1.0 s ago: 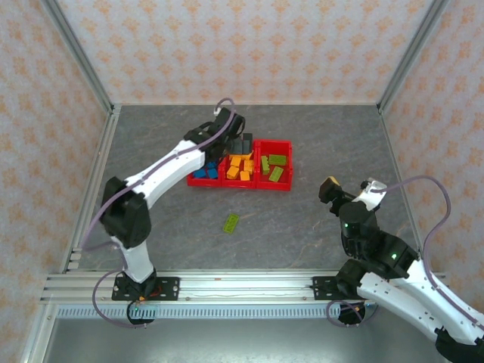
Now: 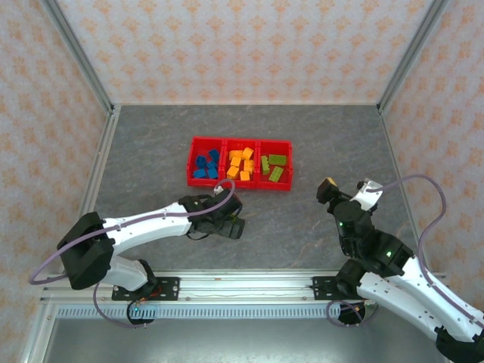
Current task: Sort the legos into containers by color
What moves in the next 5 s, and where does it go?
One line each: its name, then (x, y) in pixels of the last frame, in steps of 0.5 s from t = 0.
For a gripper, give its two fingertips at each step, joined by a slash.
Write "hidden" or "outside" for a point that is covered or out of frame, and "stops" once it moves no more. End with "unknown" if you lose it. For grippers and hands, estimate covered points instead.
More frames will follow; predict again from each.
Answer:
long green lego brick: (231, 223) hidden hidden hidden (244, 141) hidden hidden hidden (280, 158) stops
robot's left gripper: (211, 219)/(237, 227) (219, 225)/(240, 233) (222, 223)/(237, 228) (228, 218)/(231, 219) (239, 148)/(244, 148) (269, 125)/(273, 126) (272, 143)/(276, 144) (269, 150)/(280, 153) (258, 138)/(283, 145) (179, 101)/(211, 99) (120, 150)/(148, 140)
robot's right gripper: (329, 180)/(357, 192) (329, 180)/(357, 192) (330, 180)/(357, 192) (330, 180)/(358, 192) (336, 179)/(363, 193) (344, 179)/(369, 195) (344, 179)/(369, 195) (344, 179)/(369, 195) (344, 179)/(369, 195) (327, 165)/(359, 172) (339, 156)/(368, 164)

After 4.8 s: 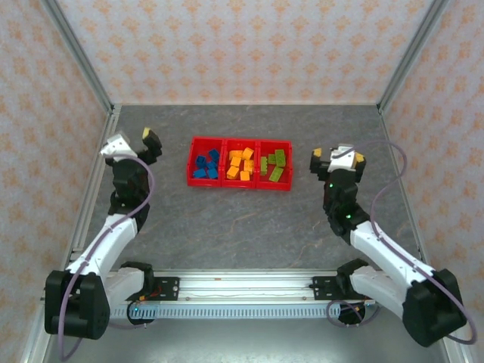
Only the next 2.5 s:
robot's left gripper: (119, 142)/(145, 130) (119, 149)/(148, 139) (131, 176)/(157, 168) (129, 172)/(156, 165) (135, 173)/(162, 167) (131, 171)/(158, 163)
robot's right gripper: (322, 150)/(353, 154) (329, 171)/(355, 178) (334, 166)/(359, 175) stops

